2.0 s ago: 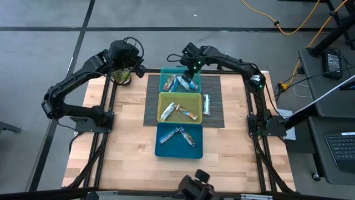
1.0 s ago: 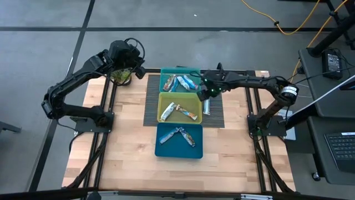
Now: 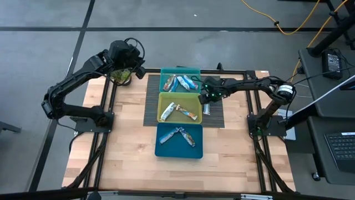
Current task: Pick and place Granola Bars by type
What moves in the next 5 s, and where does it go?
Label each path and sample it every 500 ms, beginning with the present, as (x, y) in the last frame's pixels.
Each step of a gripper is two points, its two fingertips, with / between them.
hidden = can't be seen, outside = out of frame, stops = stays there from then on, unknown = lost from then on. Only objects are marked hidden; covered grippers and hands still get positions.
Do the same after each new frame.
white and silver granola bar: (206, 104) (207, 104) (214, 91) (206, 87) (190, 93) (183, 96) (177, 98) (172, 100) stops
robot's left gripper: (143, 59)/(144, 61) (143, 59)/(144, 61) (143, 59)/(144, 61) (143, 59)/(144, 61) (143, 59)/(145, 61) (144, 60)/(146, 62) (144, 61)/(146, 63) (142, 67)/(143, 69) (131, 89)/(131, 89) (146, 103)/(146, 103) (131, 106)/(131, 106)
robot's right gripper: (204, 102)/(210, 100) (206, 102)/(207, 101) (213, 88)/(213, 87) (205, 83)/(205, 83) (187, 91)/(188, 90) (185, 102)/(185, 101) (183, 99)/(183, 96) (186, 98)/(188, 92) (220, 93)/(221, 93) (233, 95)/(233, 95) (232, 96)/(232, 96)

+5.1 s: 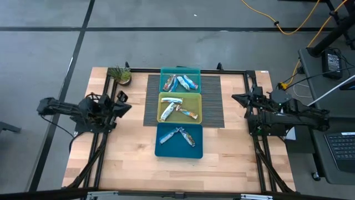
robot's left gripper: (131, 106)/(131, 106) (141, 112)/(141, 112) (142, 115)/(142, 115) stops
robot's right gripper: (232, 96)/(232, 96) (231, 99)/(231, 99) (231, 99)/(231, 98) (226, 101)/(226, 101) (224, 116)/(224, 116) stops

